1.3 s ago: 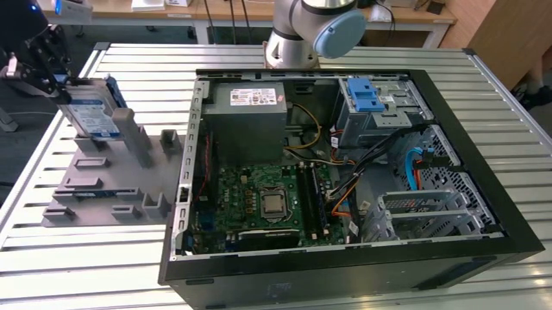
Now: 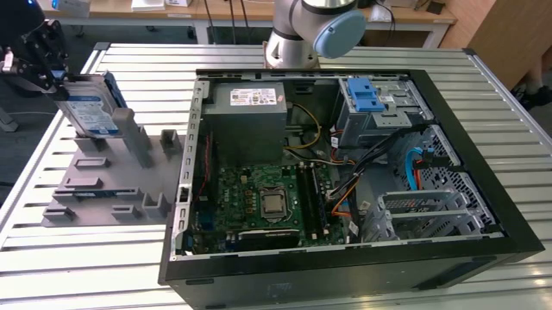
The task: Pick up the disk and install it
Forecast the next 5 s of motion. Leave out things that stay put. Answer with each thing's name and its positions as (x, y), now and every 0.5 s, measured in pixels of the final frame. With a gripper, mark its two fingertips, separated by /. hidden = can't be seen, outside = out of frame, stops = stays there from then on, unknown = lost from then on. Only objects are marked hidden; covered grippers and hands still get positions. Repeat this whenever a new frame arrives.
gripper: (71, 92)/(65, 103) (70, 91)/(64, 102) (69, 89)/(63, 100) (69, 88)/(63, 99) (68, 88)/(62, 98) (68, 87)/(61, 98) (67, 86)/(61, 97) stops

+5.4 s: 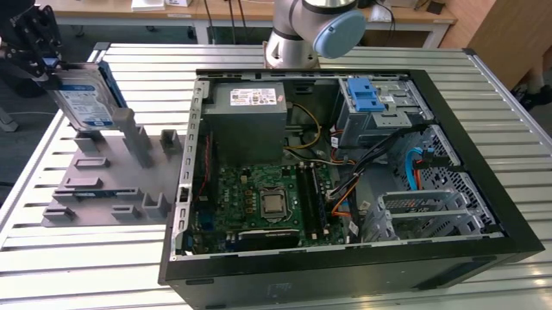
hard disk in blue caddy: (86, 96) (86, 96) (86, 95) (85, 94) (85, 93) (84, 91) (84, 90) (83, 89) stops
gripper: (64, 82)/(58, 92) (64, 81)/(57, 92) (63, 80)/(57, 91) (63, 79)/(56, 90) (62, 78)/(55, 89) (61, 77)/(55, 88) (60, 75)/(53, 86) (59, 74)/(53, 85) stops

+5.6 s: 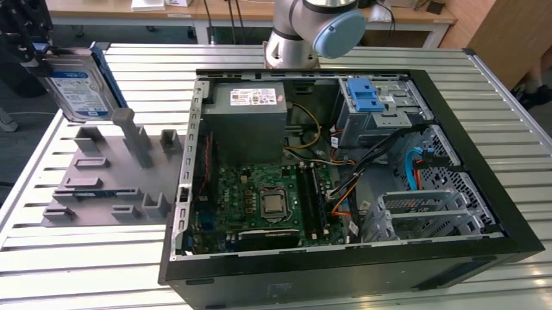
hard disk in blue caddy: (81, 84) (80, 83) (80, 82) (79, 80) (78, 78) (77, 77) (76, 74) (75, 73) (74, 71) stops
gripper: (56, 69)/(49, 80) (55, 68)/(48, 78) (54, 66)/(47, 77) (53, 65)/(46, 75) (53, 63)/(45, 74) (52, 61)/(44, 72) (50, 60)/(43, 70) (49, 57)/(41, 68) (48, 55)/(40, 66) (46, 53)/(39, 64) (45, 51)/(37, 62)

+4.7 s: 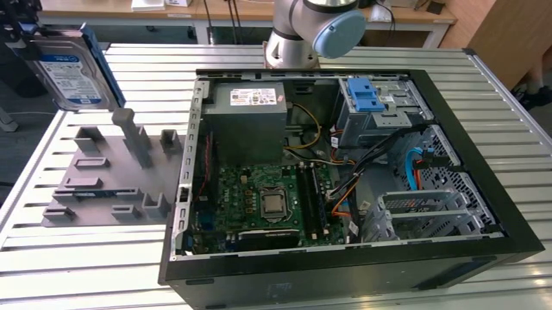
hard disk in blue caddy: (73, 69) (72, 67) (71, 65) (70, 63) (69, 61) (68, 59) (67, 57) (66, 55) (64, 53) stops
gripper: (46, 53)/(38, 63) (45, 51)/(37, 61) (43, 49)/(35, 59) (42, 46)/(34, 57) (41, 44)/(33, 55) (39, 42)/(31, 53) (38, 40)/(30, 50) (37, 37)/(28, 48) (35, 35)/(26, 46) (34, 33)/(25, 43) (32, 30)/(23, 41)

